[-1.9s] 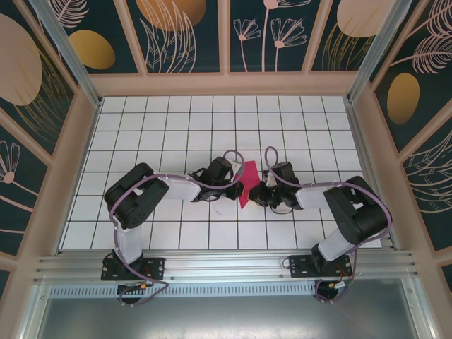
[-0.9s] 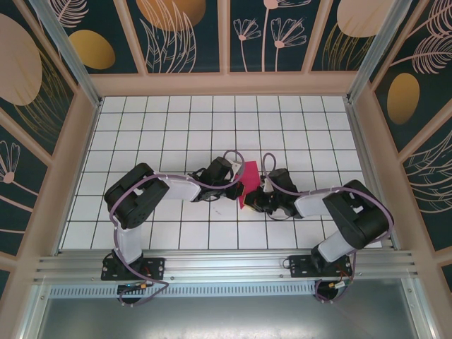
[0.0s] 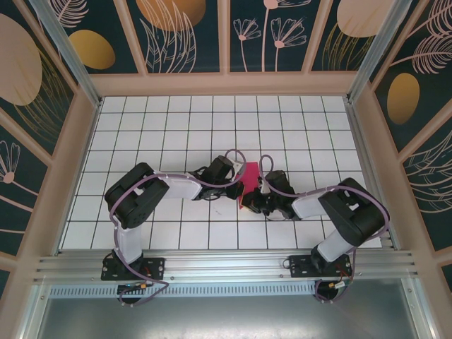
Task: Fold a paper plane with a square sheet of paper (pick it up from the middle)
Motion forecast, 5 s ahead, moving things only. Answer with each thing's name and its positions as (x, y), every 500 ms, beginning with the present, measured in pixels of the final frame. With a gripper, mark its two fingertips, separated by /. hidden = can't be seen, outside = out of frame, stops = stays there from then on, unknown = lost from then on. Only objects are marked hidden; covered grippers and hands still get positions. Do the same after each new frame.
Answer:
robot's right gripper: (241, 203)/(241, 203) (239, 203)/(240, 204) (239, 205)/(240, 206) (249, 193)/(250, 194) (252, 176)/(253, 176) (251, 173)/(252, 173) (250, 173)/(251, 173) (250, 173)/(251, 173) (249, 171)/(251, 171) (255, 190)/(256, 191) (244, 201)/(245, 202)

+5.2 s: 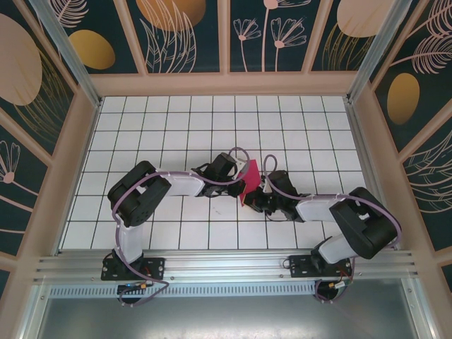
robot's left gripper: (243, 187)/(243, 187) (243, 187)/(243, 187) (243, 187)/(243, 187) (243, 187)/(244, 187) (243, 187)/(243, 187) (243, 187)/(243, 187) (243, 187)/(243, 187) (240, 186)/(243, 187) (238, 172)/(241, 172) (244, 184)/(244, 184) (240, 186)/(240, 186)
robot's right gripper: (243, 201)/(244, 202) (242, 202)/(242, 203) (241, 202)/(241, 202) (242, 198)/(243, 198) (251, 184)/(252, 184) (255, 179)/(255, 179) (256, 180)/(257, 180) (257, 177)/(258, 178) (257, 177)/(258, 177) (256, 175)/(258, 176) (256, 169)/(262, 172)

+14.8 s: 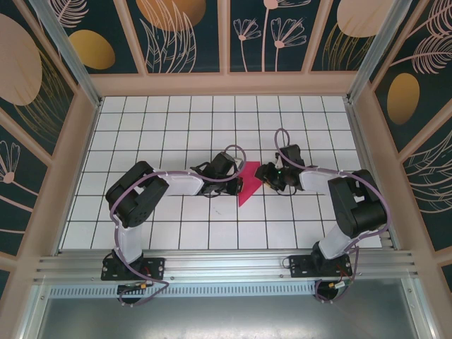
robot's left gripper: (240, 187)/(240, 187) (240, 187)/(240, 187) (240, 187)/(240, 187) (240, 187)/(240, 187) (240, 187)/(240, 187) (240, 187)/(240, 187) (240, 187)/(240, 187) (233, 175)/(241, 177) (244, 178)/(244, 178) (237, 182)/(237, 182) (236, 184)/(236, 184)

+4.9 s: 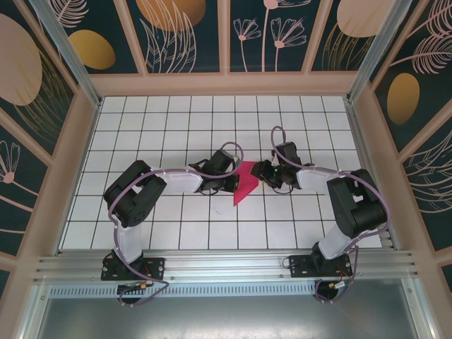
robot's left gripper: (235, 184)/(236, 184) (236, 184)/(236, 184) (236, 184)/(237, 184) (236, 184)/(237, 184) (236, 184)/(237, 184) (236, 184)/(237, 184) (228, 179)/(235, 180) (232, 195)/(240, 198) (233, 196)/(237, 198) stops
robot's right gripper: (252, 173)/(260, 178) (252, 173)/(259, 179) (253, 174)/(261, 180) (253, 175)/(259, 180) (252, 175)/(258, 180) (249, 175)/(252, 178) (248, 182)/(248, 182) (245, 183)/(245, 183) (244, 181)/(245, 182) (244, 180)/(246, 182) (244, 176)/(250, 180)

